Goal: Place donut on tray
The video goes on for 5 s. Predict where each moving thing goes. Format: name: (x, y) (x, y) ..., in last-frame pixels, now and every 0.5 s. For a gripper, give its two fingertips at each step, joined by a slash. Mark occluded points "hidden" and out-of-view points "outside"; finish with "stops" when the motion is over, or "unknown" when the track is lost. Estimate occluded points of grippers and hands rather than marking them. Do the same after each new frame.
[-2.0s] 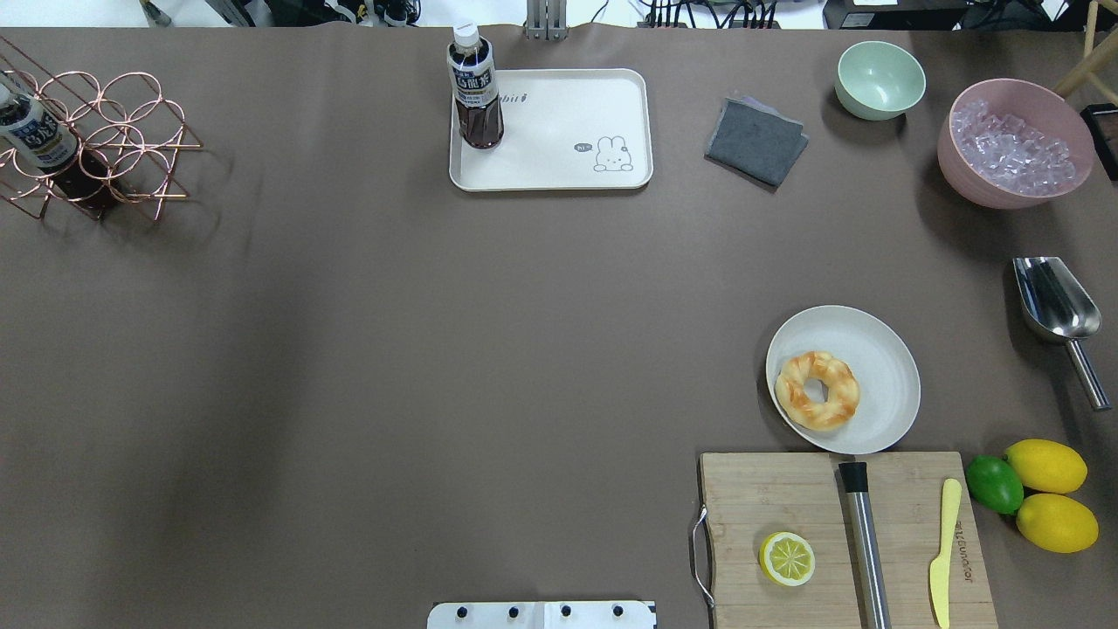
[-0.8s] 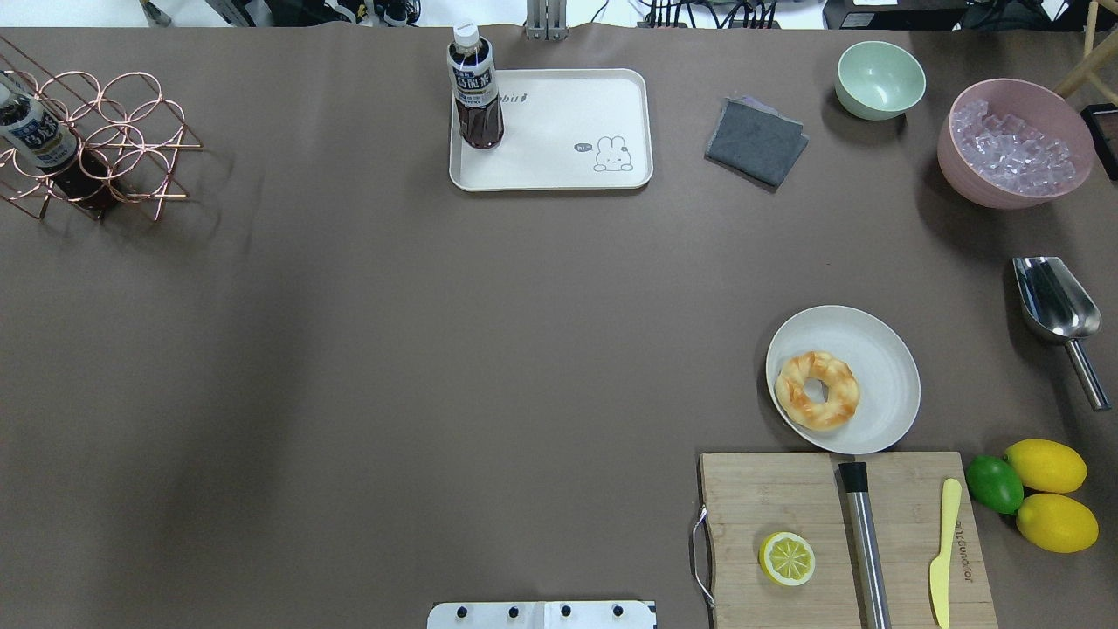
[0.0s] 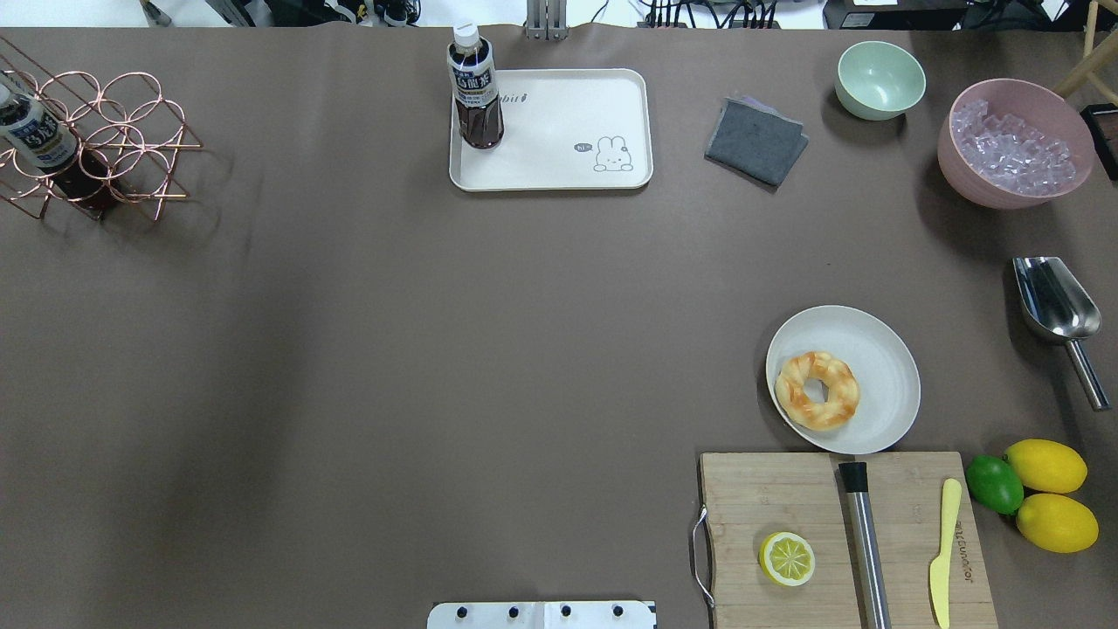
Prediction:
white round plate: (844, 379) (844, 379) (844, 379) (844, 379) (844, 379) (844, 379) (844, 379) (843, 378) (840, 374) (821, 363) (755, 318)
golden donut: (817, 390) (817, 390) (817, 390) (817, 390) (817, 390) (817, 390) (817, 390) (816, 386) (814, 377) (793, 363) (727, 320)
black robot gripper: outside outside (975, 197)/(1052, 199) (931, 244)/(985, 248) (902, 298)/(918, 303) (891, 325)/(896, 331) (891, 344)/(896, 349) (899, 362)/(904, 365) (900, 368)/(906, 370) (886, 362)/(891, 363) (825, 320)/(831, 323)

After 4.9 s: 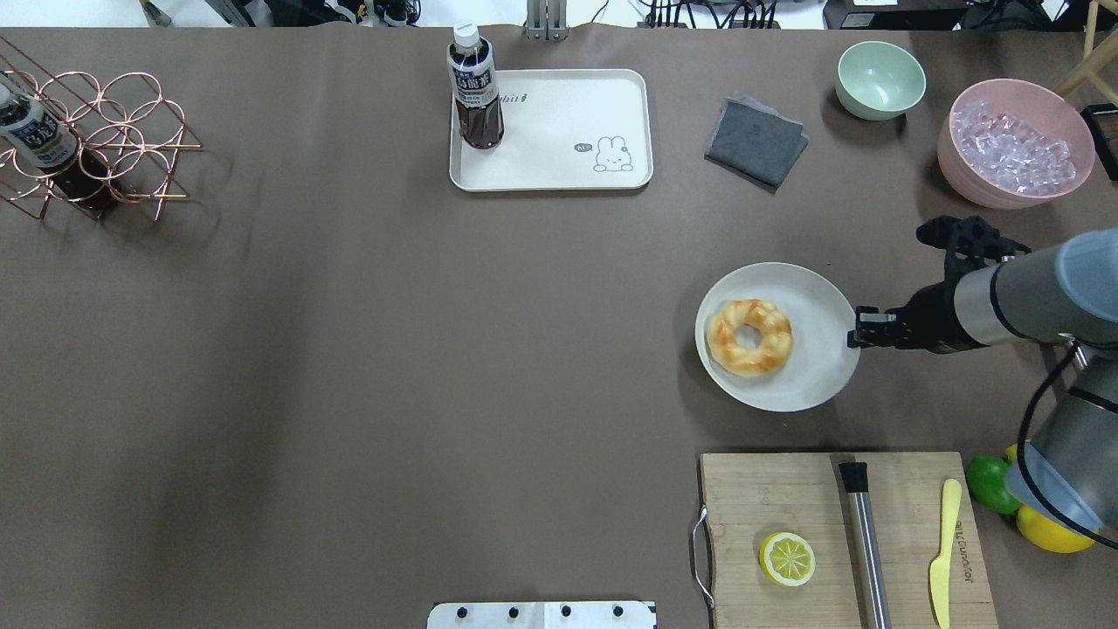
white round plate: (777, 335) (661, 242) (601, 169) (592, 144) (585, 134) (579, 123) stops
golden donut: (749, 337) (636, 241) (583, 164) (578, 137) (571, 127) (565, 116) stops
black robot gripper: (849, 337)/(854, 339) (725, 240)/(731, 250) (651, 160)/(658, 173) (637, 135)/(642, 148) (626, 125)/(632, 137) (616, 114)/(622, 127) (606, 108)/(614, 122) (598, 108)/(609, 126) (627, 122)/(638, 141) (790, 166)/(836, 188) (898, 194)/(970, 218)

